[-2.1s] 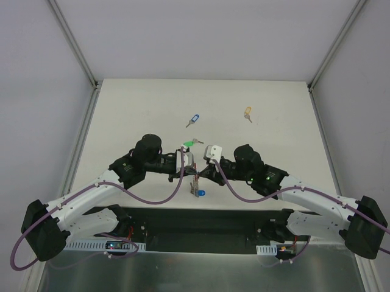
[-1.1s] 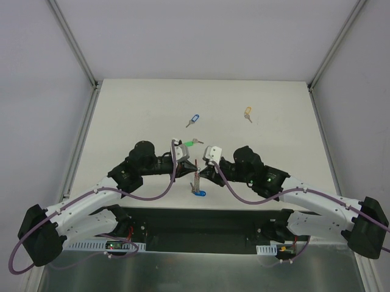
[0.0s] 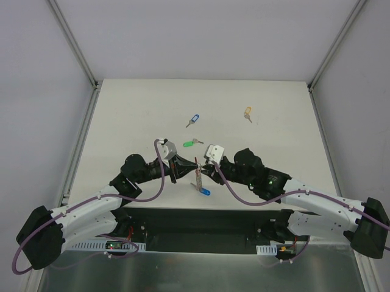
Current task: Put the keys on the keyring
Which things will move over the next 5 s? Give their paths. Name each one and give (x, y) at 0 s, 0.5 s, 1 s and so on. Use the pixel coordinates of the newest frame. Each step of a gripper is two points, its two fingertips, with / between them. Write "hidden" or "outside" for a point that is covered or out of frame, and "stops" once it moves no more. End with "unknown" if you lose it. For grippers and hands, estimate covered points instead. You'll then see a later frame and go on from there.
metal keyring holder with red handle: (198, 175) (197, 176) (197, 176) (195, 177) (197, 182) (199, 186) (199, 188) (198, 186) (197, 183) (198, 182) (199, 180)
key with black tag: (202, 170) (202, 169) (202, 171) (201, 174) (201, 177) (201, 179) (201, 180) (202, 180) (202, 178) stops
robot's left gripper: (197, 164)/(197, 164) (198, 165)/(198, 165) (198, 165)/(198, 165) (195, 163)/(195, 163) (193, 164)/(195, 169) (198, 172)/(199, 178) (200, 176)/(200, 178) (199, 173)/(199, 173) (197, 166)/(197, 166) (197, 166)/(197, 166) (199, 171)/(199, 171)
robot's right gripper: (201, 171)/(202, 168) (199, 172)/(201, 167) (200, 168)/(201, 166) (199, 169)/(199, 169) (199, 173)/(199, 173) (202, 177)/(202, 177) (202, 177)/(202, 177) (202, 176)/(202, 176) (201, 179)/(202, 174) (209, 167)/(212, 161) (204, 170)/(205, 164)

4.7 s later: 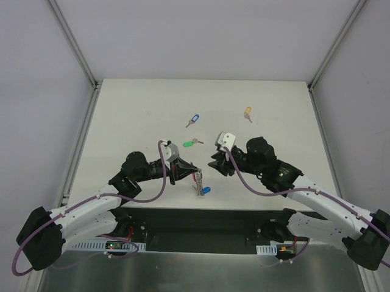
metal keyring holder with red handle: (198, 181) (199, 180) (200, 179) (199, 179) (203, 181) (204, 183) (204, 183) (207, 180) (211, 174) stops
key with solid blue tag: (203, 190) (203, 191) (203, 192) (201, 193) (207, 194) (213, 191) (213, 190) (214, 189) (219, 184) (229, 180) (230, 181)
key with black tag: (201, 174) (203, 176) (203, 177) (203, 178) (208, 178) (211, 179) (211, 179) (213, 176) (216, 168) (217, 166) (211, 170)
robot's left gripper: (198, 168)/(198, 168) (199, 170)/(199, 170) (201, 169)/(201, 169) (202, 168)/(202, 168) (198, 163)/(199, 174) (202, 170)/(204, 177) (202, 169)/(204, 172) (201, 168)/(206, 175) (196, 155)/(204, 164) (193, 153)/(202, 161) (192, 163)/(200, 171)
robot's right gripper: (208, 164)/(211, 158) (205, 174)/(205, 168) (205, 177)/(204, 174) (203, 175)/(203, 175) (208, 174)/(208, 174) (208, 174)/(208, 174) (208, 173)/(208, 173) (210, 171)/(210, 171) (219, 162)/(219, 162) (219, 165)/(219, 165) (210, 166)/(210, 166)

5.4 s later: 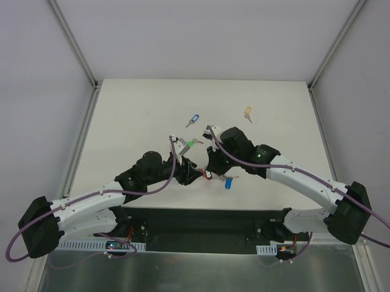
metal keyring holder with red handle: (212, 173) (211, 173) (211, 174) (211, 174) (208, 170) (207, 174) (203, 175) stops
key with black tag: (208, 174) (206, 172) (205, 171) (210, 174) (202, 177) (192, 179) (184, 180) (183, 182) stops
robot's left gripper: (197, 165)/(202, 171) (197, 169)/(199, 171) (198, 169)/(204, 175) (195, 160)/(202, 165) (196, 155)/(202, 161) (171, 162)/(181, 166) (172, 174)/(179, 178) (177, 175)/(179, 177) (178, 177)/(181, 180) stops
robot's right gripper: (207, 169)/(207, 169) (205, 171)/(205, 171) (206, 169)/(206, 169) (211, 172)/(211, 172) (203, 176)/(203, 176) (191, 177)/(191, 177) (185, 178)/(185, 178) (185, 180)/(185, 180) stops

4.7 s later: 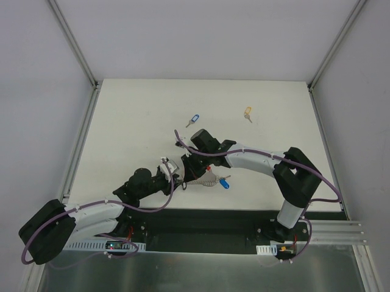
key with black tag: (183, 184) (183, 183) (185, 181) (189, 181) (190, 181) (190, 181) (190, 182) (188, 183) (191, 183) (193, 183) (194, 182)
robot's left gripper: (179, 176)/(182, 180) (182, 177)/(183, 178) (183, 175)/(183, 175) (183, 175)/(183, 175) (183, 176)/(183, 176) (183, 175)/(183, 175) (182, 174)/(184, 176) (183, 172)/(187, 178) (184, 175)/(188, 180) (188, 174)/(191, 180) (191, 177)/(191, 177)
robot's right gripper: (185, 181)/(185, 181) (185, 182)/(185, 182) (188, 177)/(188, 177) (196, 178)/(196, 178) (190, 176)/(193, 174) (187, 176)/(189, 174) (188, 177)/(188, 177) (189, 179)/(189, 179) stops

